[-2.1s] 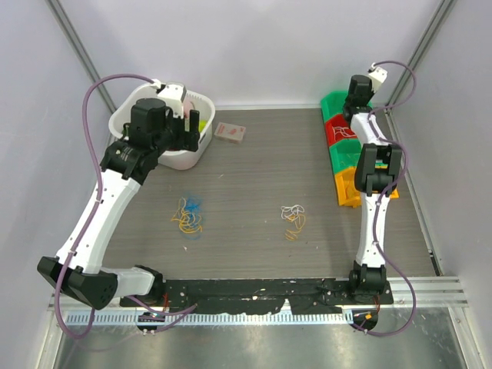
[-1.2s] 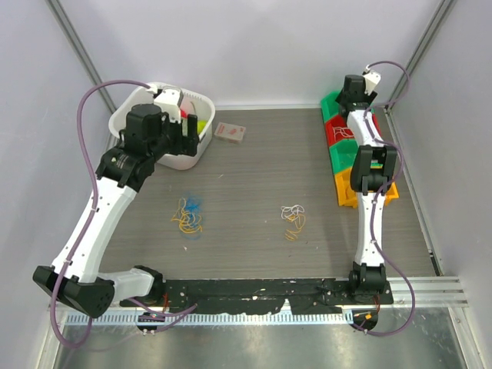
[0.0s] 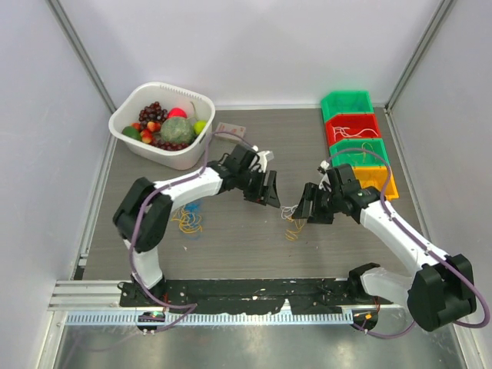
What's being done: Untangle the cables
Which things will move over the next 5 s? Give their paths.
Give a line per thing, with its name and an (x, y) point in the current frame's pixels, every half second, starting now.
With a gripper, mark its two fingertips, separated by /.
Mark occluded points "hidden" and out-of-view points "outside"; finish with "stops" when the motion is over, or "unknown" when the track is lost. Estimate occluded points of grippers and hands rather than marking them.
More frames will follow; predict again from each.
white cable: (292, 211) (292, 211) (287, 219) (265, 203) (252, 181) (249, 163) (254, 158) (256, 155) (237, 142) (223, 133) (238, 151)
short yellow cable: (294, 227) (294, 227) (293, 233) (279, 220) (261, 198) (254, 174) (258, 171) (257, 171) (259, 194) (274, 219) (287, 226)
robot's left gripper: (266, 203)/(279, 205) (287, 204)/(295, 206) (285, 215)/(290, 216) (266, 198)/(266, 198) (239, 158)/(239, 158) (249, 154)/(249, 154) (255, 144)/(255, 144) (257, 145)/(257, 144) (250, 133)/(250, 133) (205, 109)/(205, 109) (237, 140)/(238, 140)
robot's right gripper: (293, 217)/(307, 221) (294, 227)/(307, 231) (286, 236)/(297, 239) (299, 234)/(299, 234) (286, 227)/(297, 229) (264, 200)/(272, 194) (261, 185)/(271, 179) (254, 175)/(262, 170) (261, 175)/(261, 175) (289, 218)/(290, 218) (287, 199)/(302, 197)

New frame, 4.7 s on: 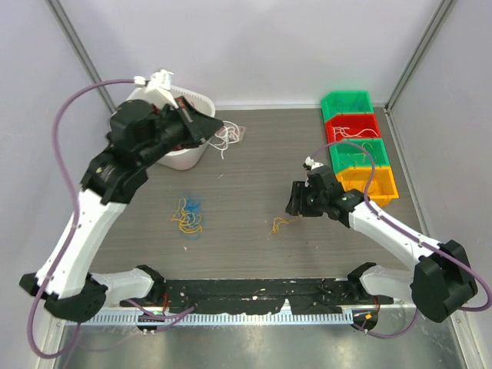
white cable: (226, 136) (246, 162) (250, 171) (250, 169) (249, 163) (252, 161) (259, 161) (261, 159) (262, 159) (308, 146) (340, 129)
robot's left gripper: (222, 122)/(222, 122) (247, 149)/(247, 148) (251, 157)/(252, 157) (240, 158)/(249, 152) (232, 167)/(237, 161) (242, 158)/(247, 154) (218, 161)/(218, 161) (221, 151)/(221, 151) (222, 155)/(222, 155) (230, 155)/(243, 158) (216, 155)/(237, 162)
robot's right gripper: (287, 211)/(300, 211) (278, 174)/(292, 170) (258, 162)/(264, 159) (257, 164)/(257, 164) (258, 156)/(258, 156) (258, 155)/(258, 155) (288, 146)/(288, 146) (290, 149)/(290, 149) (288, 151)/(288, 151) (313, 138)/(313, 138) (351, 110)/(351, 110)

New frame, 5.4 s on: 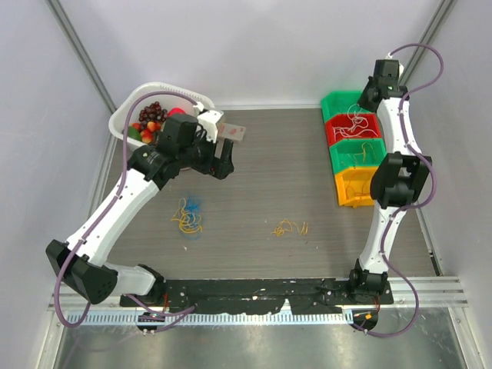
white cable: (356, 121) (354, 130) stops
short yellow cable: (290, 228) (290, 228) (290, 228) (290, 228) (289, 229) (287, 225) (302, 199) (356, 148) (365, 135) (367, 148) (364, 154)
robot's left gripper: (211, 158)/(233, 168) (210, 160)/(233, 170) (230, 171)/(251, 181) (261, 214)/(271, 216) (277, 215)/(287, 216) (283, 222)/(284, 222) (257, 190)/(257, 190) (252, 183)/(266, 184) (211, 174)/(230, 174) (186, 180)/(211, 181) (164, 192)/(190, 189)
robot's right gripper: (362, 106)/(362, 106) (354, 123)/(363, 127) (337, 134)/(352, 138) (303, 226)/(314, 229) (305, 227)/(310, 229) (307, 227)/(307, 227) (323, 203)/(323, 203) (365, 146)/(365, 146) (387, 119)/(387, 119) (376, 151)/(376, 151) (365, 155)/(374, 159)

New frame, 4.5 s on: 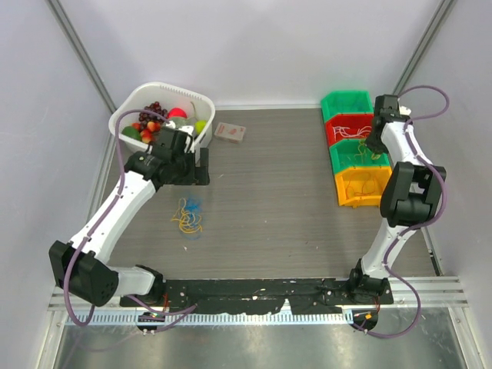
long yellow cable: (188, 219) (188, 219) (190, 222) (229, 227) (232, 225) (232, 222) (222, 207) (185, 190) (198, 174) (193, 155) (159, 133)
blue cable: (191, 214) (191, 214) (195, 217) (233, 223) (236, 221) (236, 220) (247, 210) (284, 201) (288, 206) (287, 206) (285, 198)
robot's left gripper: (183, 180)/(208, 180) (162, 193)/(189, 189) (173, 215)/(189, 209) (224, 219)/(240, 214) (217, 223)/(232, 218) (227, 219)/(227, 219) (201, 195)/(201, 195) (133, 169)/(133, 169) (162, 151)/(163, 151) (146, 110)/(146, 110) (84, 81)/(85, 81)
robot's right gripper: (375, 153)/(375, 153) (364, 155)/(375, 160) (326, 152)/(341, 155) (279, 199)/(291, 200) (250, 210)/(259, 211) (237, 221)/(243, 220) (267, 210)/(267, 210) (308, 205)/(308, 205) (278, 186)/(293, 181) (268, 208)/(273, 208) (289, 206)/(294, 206)

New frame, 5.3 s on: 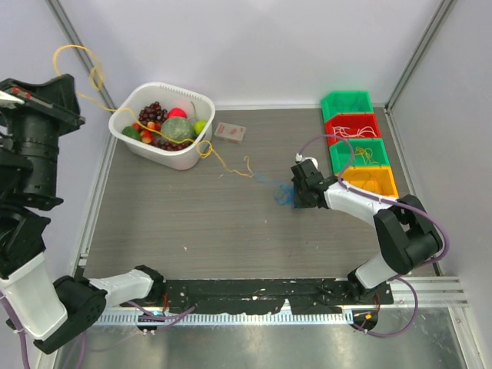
long yellow cable: (148, 120) (122, 133) (101, 143) (100, 144) (96, 150) (115, 142) (158, 132) (178, 129) (198, 112) (228, 93) (248, 103)
blue cable: (284, 194) (279, 200) (274, 206) (267, 213) (262, 216) (258, 218) (259, 218) (260, 217) (261, 210) (262, 199) (263, 200)
robot's left gripper: (66, 74)/(66, 74) outside (9, 64)/(9, 64) (11, 65)/(12, 65) (19, 68)/(19, 68) (118, 103)/(118, 103) (142, 81)/(142, 80) (150, 66)/(150, 65) (152, 83)/(152, 83) (182, 94)/(183, 94) (206, 143)/(229, 140)
robot's right gripper: (297, 204)/(301, 204) (309, 207)/(314, 207) (252, 171)/(269, 161) (184, 203)/(195, 184) (155, 208)/(163, 191) (149, 107)/(153, 97) (199, 197)/(214, 184) (188, 174)/(202, 169) (187, 123)/(187, 123) (228, 39)/(228, 39) (233, 38)/(233, 38)

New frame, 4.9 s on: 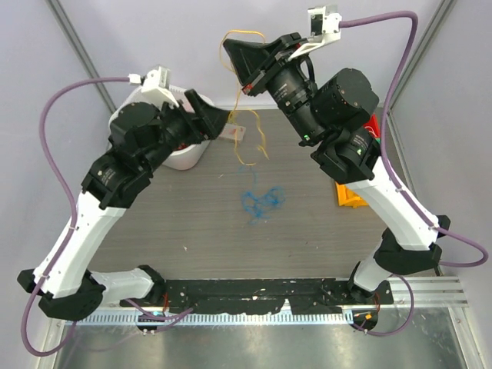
long yellow cable: (244, 105) (256, 100) (272, 88) (318, 103) (354, 128) (361, 139) (362, 148) (361, 155) stops
robot's left gripper: (208, 117)/(229, 113) (232, 178)/(253, 184) (267, 180)/(268, 181) (248, 204)/(248, 204) (240, 196)/(254, 204) (233, 192)/(247, 200) (231, 193)/(244, 202) (230, 193)/(243, 201) (228, 194)/(243, 201) (234, 212)/(246, 213) (241, 205)/(241, 205)
robot's right gripper: (226, 41)/(226, 41) (245, 36)/(245, 36) (260, 28)/(260, 28) outside (372, 70)/(372, 70) (393, 99)/(393, 99) (377, 127)/(378, 127) (360, 149)/(360, 149) (351, 148)/(362, 153) (323, 147)/(346, 151) (263, 196)/(278, 195)

